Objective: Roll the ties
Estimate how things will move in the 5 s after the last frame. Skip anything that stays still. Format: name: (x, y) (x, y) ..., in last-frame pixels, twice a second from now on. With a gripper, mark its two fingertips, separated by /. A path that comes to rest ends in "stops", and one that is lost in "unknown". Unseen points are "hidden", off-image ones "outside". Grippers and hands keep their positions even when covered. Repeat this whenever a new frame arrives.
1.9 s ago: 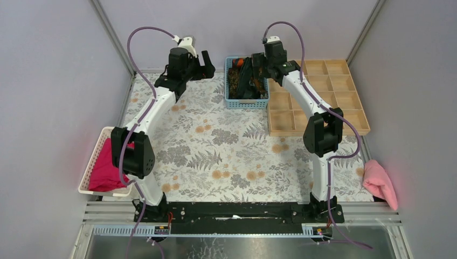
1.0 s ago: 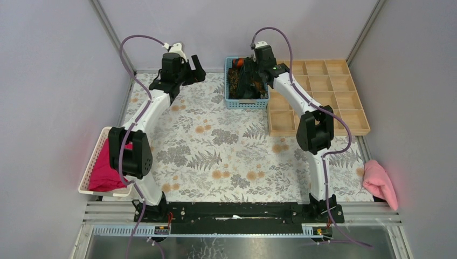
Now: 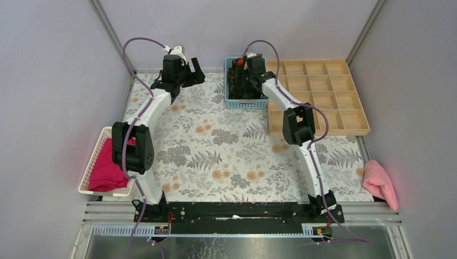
dark green tie: (246, 81) (246, 81) (246, 81) (246, 81) (244, 80) (248, 76) (261, 76) (295, 95) (313, 124) (288, 141) (273, 137)
robot's left gripper: (186, 79)/(202, 75) (186, 78)/(202, 74) (187, 78)/(203, 74) (187, 78)/(202, 74) (188, 78)/(203, 75) (194, 82)/(207, 79) (207, 77)/(222, 76) (222, 79)/(238, 82) (244, 97)/(261, 102) (236, 108)/(254, 113) (192, 96)/(214, 92)
robot's right gripper: (236, 86)/(247, 85) (238, 87)/(244, 87) (242, 85)/(242, 85) (242, 80)/(242, 80) (244, 63)/(244, 63) (253, 59)/(253, 59) (263, 53)/(263, 53) (313, 65)/(313, 65) (336, 93)/(336, 93) (286, 109)/(286, 109) (247, 111)/(247, 111)

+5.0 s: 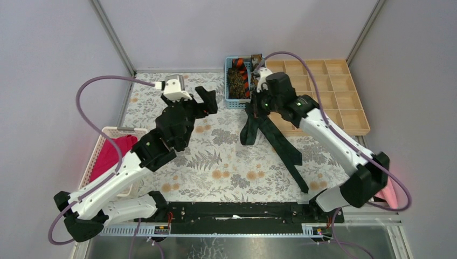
dark green tie: (271, 136) (252, 143) (254, 144) (257, 145) (259, 146) (259, 146) (260, 147) (260, 146) (256, 145) stops
robot's left gripper: (193, 96)/(215, 92) (182, 101)/(205, 94) (179, 101)/(202, 94) (201, 111)/(214, 110) (208, 140)/(216, 139) (207, 153)/(217, 154) (209, 155)/(212, 155) (208, 132)/(208, 132) (190, 121)/(190, 121) (181, 122)/(181, 122) (186, 125)/(186, 125)
robot's right gripper: (247, 111)/(247, 111) (212, 124)/(212, 124) (198, 134)/(208, 130) (225, 128)/(237, 122) (255, 135)/(268, 133) (258, 139)/(270, 136) (259, 138)/(267, 136) (263, 142)/(266, 142) (269, 145)/(270, 145) (277, 150)/(280, 150) (288, 149)/(291, 150)

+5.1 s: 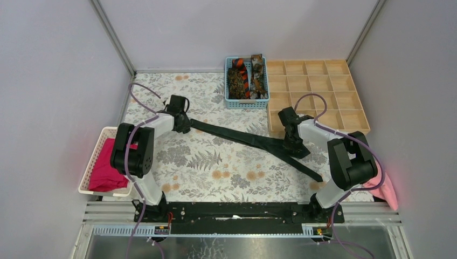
dark green tie: (259, 142) (265, 151) (266, 152) (264, 152) (261, 152) (261, 152) (260, 151) (256, 150) (253, 148) (248, 146) (241, 143)
robot's left gripper: (187, 127)/(187, 127) (197, 142)/(197, 142) (194, 131)/(195, 131) (179, 131)/(185, 127) (183, 114)/(183, 114) (203, 133)/(203, 133) (201, 132)/(201, 132) (194, 130)/(194, 130) (187, 128)/(187, 128) (181, 124)/(181, 124) (175, 121)/(175, 121)
robot's right gripper: (291, 151)/(294, 152) (301, 163)/(304, 164) (305, 154)/(307, 154) (297, 146)/(300, 147) (293, 146)/(296, 146) (291, 151)/(291, 151) (290, 153)/(290, 153) (289, 157)/(289, 157) stops

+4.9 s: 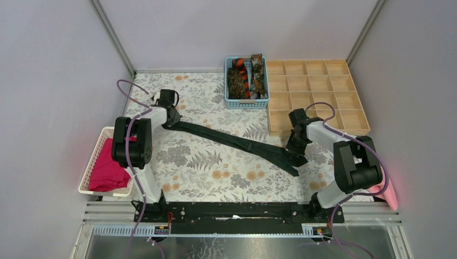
dark green tie: (241, 143) (241, 142) (241, 142) (241, 142) (241, 142) (241, 142) (241, 142) (242, 142) (243, 142) (250, 142) (253, 144)
robot's left gripper: (175, 121)/(175, 121) (176, 121)/(176, 121) (176, 121)/(178, 120) (177, 122)/(179, 120) (177, 122)/(179, 121) (177, 122)/(179, 121) (177, 122)/(179, 121) (177, 122)/(179, 121) (177, 124)/(179, 122) (193, 133)/(194, 132) (184, 134)/(187, 133)
robot's right gripper: (290, 158)/(290, 158) (294, 151)/(301, 154) (283, 166)/(290, 168) (283, 167)/(290, 169) (285, 167)/(292, 169) (290, 169)/(290, 169) (289, 156)/(289, 156) (292, 155)/(296, 156) (296, 155)/(300, 156) (302, 155)/(306, 156) (309, 156)/(313, 158)

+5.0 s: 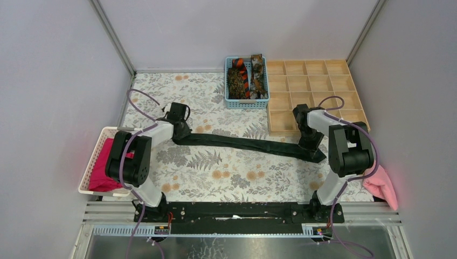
dark green tie: (253, 145) (253, 148) (253, 149) (253, 149) (253, 149) (253, 149) (257, 149) (267, 150) (277, 152) stops
robot's left gripper: (185, 134)/(187, 133) (179, 139)/(181, 138) (177, 137)/(181, 134) (180, 130)/(181, 130) (184, 140)/(184, 140) (187, 142)/(187, 142) (193, 144)/(193, 144) (209, 144)/(209, 144) (221, 147)/(221, 147) (224, 148)/(224, 148) (215, 154)/(215, 154)
robot's right gripper: (309, 156)/(313, 158) (312, 158)/(316, 159) (305, 148)/(310, 150) (270, 139)/(275, 139) (268, 142)/(271, 142) (275, 150)/(275, 150) (282, 151)/(282, 151) (299, 158)/(299, 158) (308, 155)/(309, 155) (306, 143)/(307, 143) (303, 146)/(308, 147)

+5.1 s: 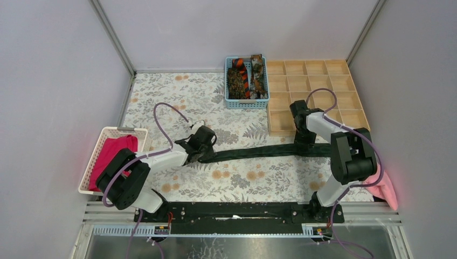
robot's left gripper: (214, 154)/(214, 154) (212, 145)/(215, 144) (198, 147)/(198, 147) (201, 139)/(201, 139) (202, 148)/(202, 148) (202, 152)/(202, 152) (199, 152)/(200, 152) (183, 116)/(186, 114) (161, 118)/(164, 116) (161, 121)/(164, 118) (163, 123)/(166, 121)
robot's right gripper: (302, 146)/(309, 147) (296, 138)/(305, 140) (275, 141)/(277, 141) (243, 159)/(243, 159) (221, 165)/(221, 165) (213, 161)/(213, 161) (213, 160)/(213, 160) (213, 159)/(217, 157) (194, 160)/(201, 155) (191, 160)/(198, 154) (196, 157)/(197, 157)

